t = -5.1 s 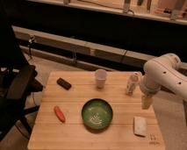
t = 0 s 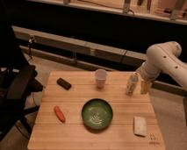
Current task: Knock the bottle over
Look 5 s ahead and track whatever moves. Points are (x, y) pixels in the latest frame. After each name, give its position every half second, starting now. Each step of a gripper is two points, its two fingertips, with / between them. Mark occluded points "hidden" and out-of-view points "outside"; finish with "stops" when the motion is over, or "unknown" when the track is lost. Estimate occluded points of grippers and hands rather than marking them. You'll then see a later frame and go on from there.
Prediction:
robot's right gripper: (142, 93)/(138, 74) (142, 92)/(137, 74) (141, 91)/(137, 73) (141, 90)/(137, 72) (142, 89)/(137, 71) (142, 88)/(137, 70) (142, 87)/(138, 70) (142, 86)/(138, 69) (142, 86)/(138, 69) (141, 82)/(140, 73) (142, 78)/(142, 77)

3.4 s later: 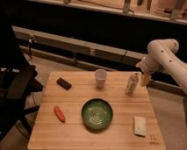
small white bottle: (132, 84) (132, 84) (132, 84) (132, 84) (132, 84) (131, 84) (130, 84) (129, 84) (126, 84) (124, 84) (123, 84)
robot's right gripper: (142, 86)/(138, 69) (143, 86)/(138, 69) (141, 83)/(139, 72) (142, 78)/(142, 77) (143, 79)/(142, 78) (140, 79)/(140, 78) (138, 79)/(138, 78) (136, 80)/(136, 79) (135, 80)/(134, 79) (132, 79)/(131, 78) (130, 79)/(130, 78)

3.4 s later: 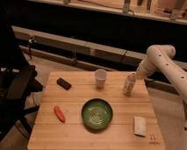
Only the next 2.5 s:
small white bottle: (129, 84) (127, 84) (124, 84) (123, 84) (121, 84) (119, 84)
robot's right gripper: (137, 80)/(137, 79) (135, 80)/(135, 79) (131, 79)/(131, 78) (131, 79)/(131, 78) (130, 79)/(130, 78) (126, 79)/(126, 78)

